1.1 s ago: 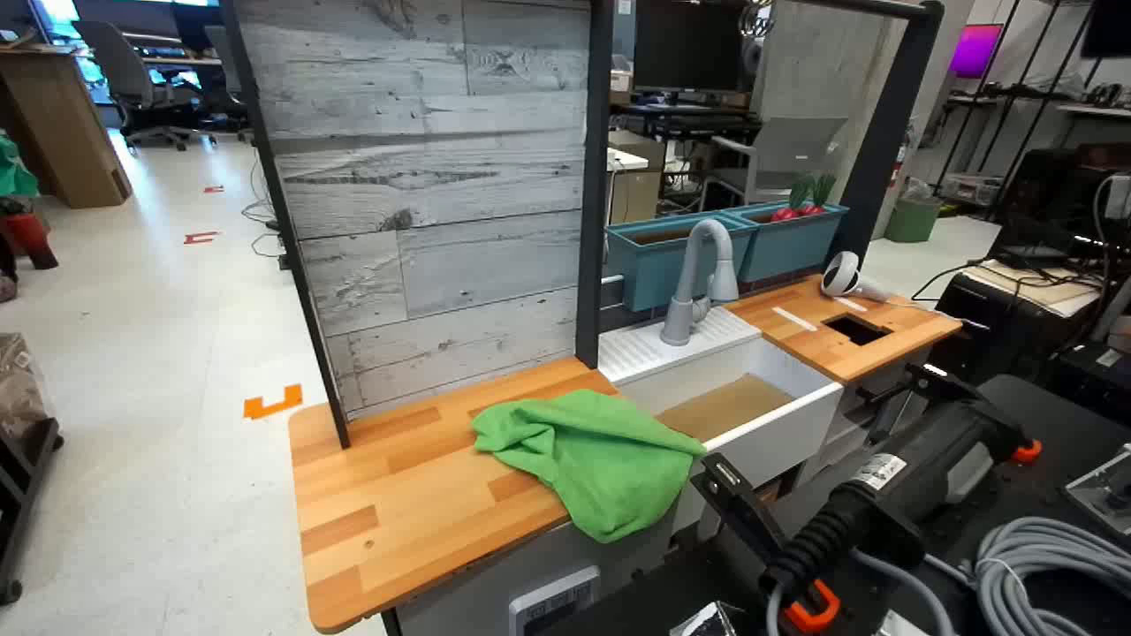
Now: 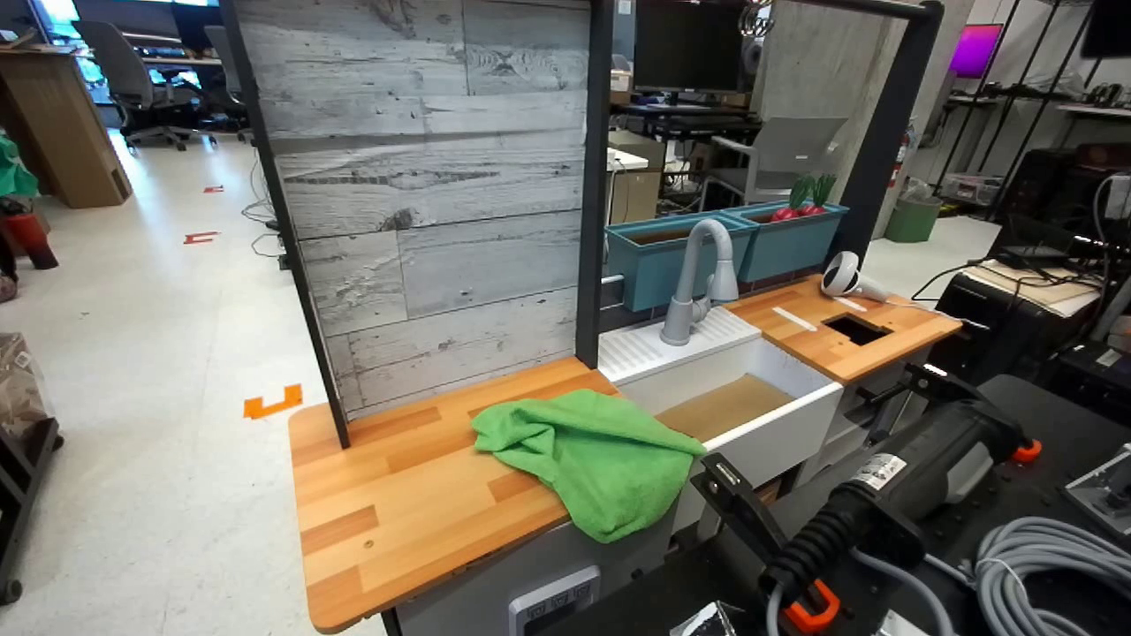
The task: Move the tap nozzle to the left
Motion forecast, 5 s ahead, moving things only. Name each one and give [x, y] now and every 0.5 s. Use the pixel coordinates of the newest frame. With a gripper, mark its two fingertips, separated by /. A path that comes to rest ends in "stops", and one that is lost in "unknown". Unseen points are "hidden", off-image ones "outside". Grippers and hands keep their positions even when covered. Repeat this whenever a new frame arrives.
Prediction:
gripper: outside outside outside outside/[1110, 39] outside/[886, 4] [897, 38]/[800, 37] [855, 131]/[778, 135] [839, 151]/[765, 155] [824, 180]/[756, 186] [800, 220]/[738, 227] [782, 243]/[722, 248]

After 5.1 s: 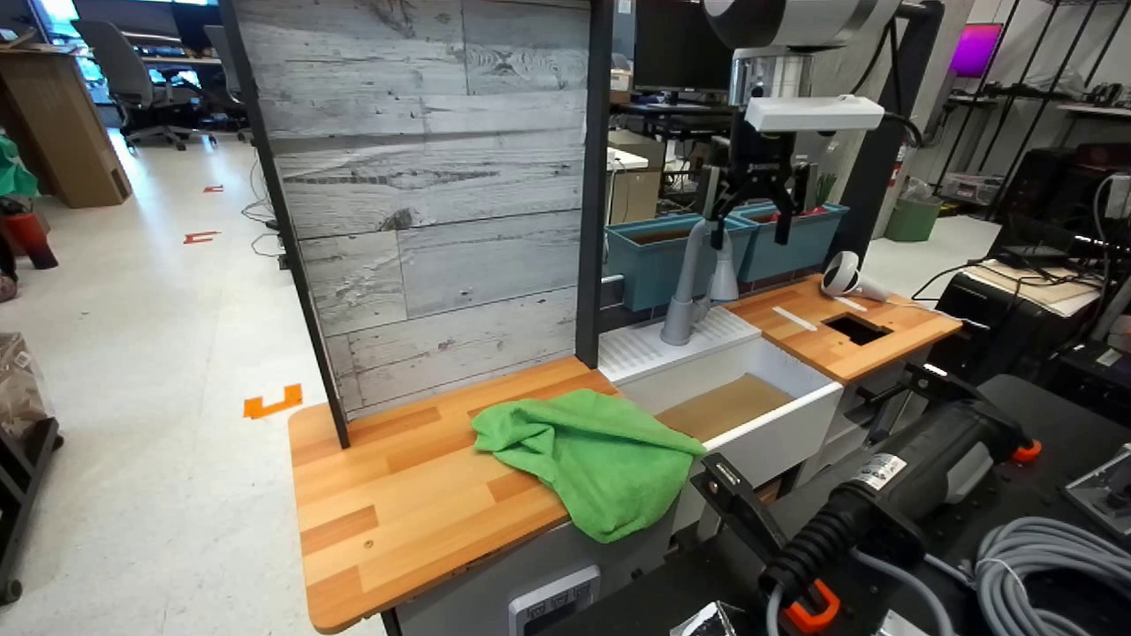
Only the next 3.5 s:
gray toy tap with curved nozzle: [702, 279] [699, 280] [696, 280] [692, 281] [677, 278] [664, 275] stops
gripper: [780, 244]/[721, 250] [753, 264]/[714, 267] [733, 272]/[715, 273] [716, 275]/[698, 272] [675, 272]/[657, 265] [659, 267]/[643, 258] [655, 266]/[617, 244] [678, 284]/[623, 257]

